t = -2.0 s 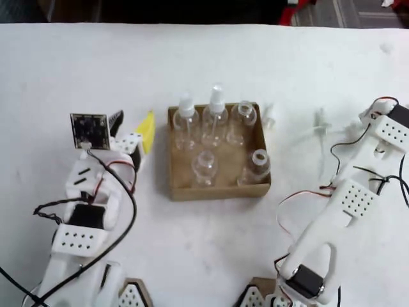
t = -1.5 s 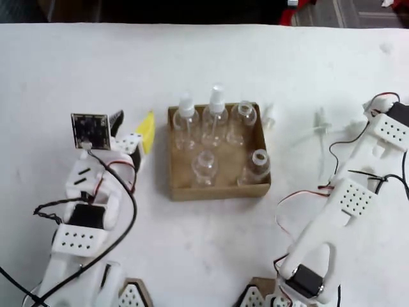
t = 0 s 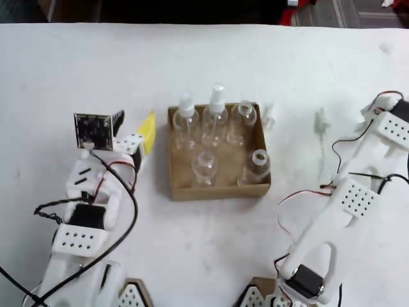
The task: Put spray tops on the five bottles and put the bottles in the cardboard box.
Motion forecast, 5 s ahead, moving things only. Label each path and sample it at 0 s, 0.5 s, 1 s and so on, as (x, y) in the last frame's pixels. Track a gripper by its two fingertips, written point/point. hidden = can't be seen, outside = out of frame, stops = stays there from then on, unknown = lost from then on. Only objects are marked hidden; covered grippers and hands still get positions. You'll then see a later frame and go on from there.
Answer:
white spray top with tube: (346, 129) (373, 95) (353, 88) (286, 110) (217, 125) (198, 125) (212, 98) (210, 99) (210, 112) (213, 124) (207, 136)
left gripper: (123, 110)/(153, 111) (123, 110)/(153, 111) (123, 110)/(154, 111) (123, 110)/(154, 111) (114, 106)/(144, 106) stops
right gripper: (364, 111)/(371, 121) (389, 65)/(399, 72) (370, 57)/(383, 64) (292, 63)/(309, 65) (208, 81)/(226, 76) (192, 87)/(210, 81) (212, 63)/(229, 57) (210, 63)/(226, 58) (208, 77)/(223, 72) (214, 92)/(230, 87) (217, 101)/(232, 97)

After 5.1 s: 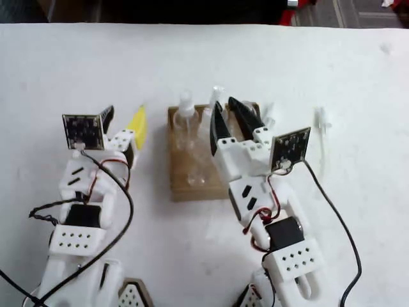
white spray top with tube: (203, 139) (200, 133) (202, 131) stops
clear plastic bottle: (199, 162) (200, 157) (203, 155) stops
clear bottle with spray top: (186, 125) (182, 119) (181, 112) stops
clear bottle with spray top: (215, 118) (216, 117) (226, 104) (226, 104) (226, 104) (226, 104) (225, 104) stops
right gripper: (217, 101)/(231, 97) (213, 108)/(226, 103) (209, 116)/(222, 112) (200, 122)/(214, 117) (195, 126)/(212, 121) (194, 129)/(214, 124) (192, 132)/(216, 125) (191, 133)/(217, 127) (191, 134)/(216, 128) stops

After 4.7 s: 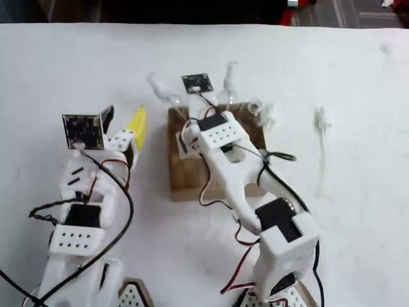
white spray top with tube: (203, 129) (203, 128) (204, 122) (203, 118) (205, 114) (208, 106) (217, 119) (222, 131) (215, 138) (225, 136) (278, 138)
clear plastic bottle: (204, 153) (204, 152) (204, 148) (203, 145) (205, 144) (209, 142) (217, 148) (222, 155) (214, 159) (223, 155) (272, 154)
clear bottle with spray top: (181, 112) (179, 115) (178, 119) (178, 126) stops
clear bottle with spray top: (226, 106) (221, 107) (217, 107) (214, 108) (212, 108) (208, 108) (209, 107) (209, 107) (205, 111) (205, 127) (205, 127)
right gripper: (190, 136)/(216, 130) (191, 137)/(216, 130) (191, 131)/(217, 125) (190, 128)/(217, 122) (191, 128)/(219, 121) (192, 127)/(222, 118) (198, 134)/(231, 124) (201, 141)/(236, 130) (195, 147)/(225, 135) (205, 144)/(235, 134) (259, 139)/(290, 137)

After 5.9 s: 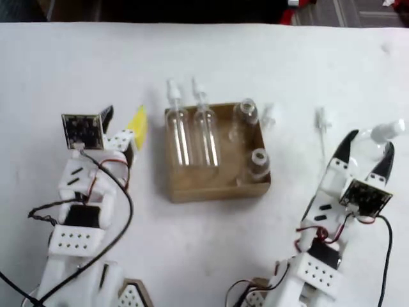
white spray top with tube: (374, 141) (364, 150) (356, 129) (370, 90) (343, 99) (320, 117) (321, 119) (320, 119) stops
clear plastic bottle: (361, 151) (347, 163) (338, 148) (351, 113) (325, 125) (300, 144) stops
clear bottle with spray top: (178, 126) (178, 126) (178, 126) (178, 126) (178, 126) (178, 126) (178, 127) (179, 133) (179, 139) stops
left gripper: (112, 105)/(142, 104) (113, 107)/(144, 107) (114, 108)/(144, 107) (114, 108)/(144, 107) (121, 110)/(153, 112) (139, 102)/(168, 107) (158, 90)/(180, 95) (161, 93)/(184, 98) (164, 96)/(187, 101) (166, 96)/(189, 101) (167, 93)/(189, 96)
right gripper: (357, 130)/(390, 142) (344, 146)/(373, 159) (334, 133)/(362, 146) (343, 95)/(373, 109) (318, 103)/(346, 118) (296, 122)/(323, 137) (297, 125)/(323, 139) (296, 125)/(322, 140) stops

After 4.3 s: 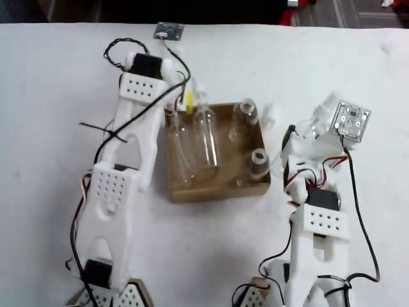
clear bottle with spray top: (179, 142) (180, 141) (181, 140) (181, 140) (185, 142) (186, 147) (185, 153) (185, 159) (185, 164) stops
left gripper: (166, 97)/(189, 102) (166, 94)/(189, 98) (167, 91)/(189, 94) (165, 90)/(183, 93) (181, 92)/(195, 96) (186, 104)/(200, 109) (186, 117)/(201, 125) (186, 131)/(203, 141) (182, 136)/(205, 148) (181, 136)/(211, 148) (160, 92)/(196, 104)

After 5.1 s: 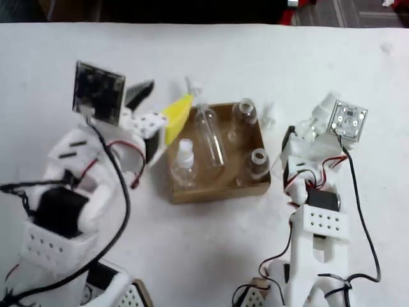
clear bottle with spray top: (208, 126) (208, 126) (208, 126) (208, 126) (208, 126) (208, 126) (214, 127) (217, 129) (216, 132) (216, 136) (218, 138)
left gripper: (154, 81)/(192, 93) (171, 71)/(200, 76) (174, 73)/(199, 76) (174, 78)/(200, 81) (178, 82)/(201, 85) (181, 84)/(202, 88) (189, 89)/(204, 93) (192, 91)/(205, 95) (195, 90)/(214, 96) (198, 90)/(222, 97) (201, 104)/(221, 111)

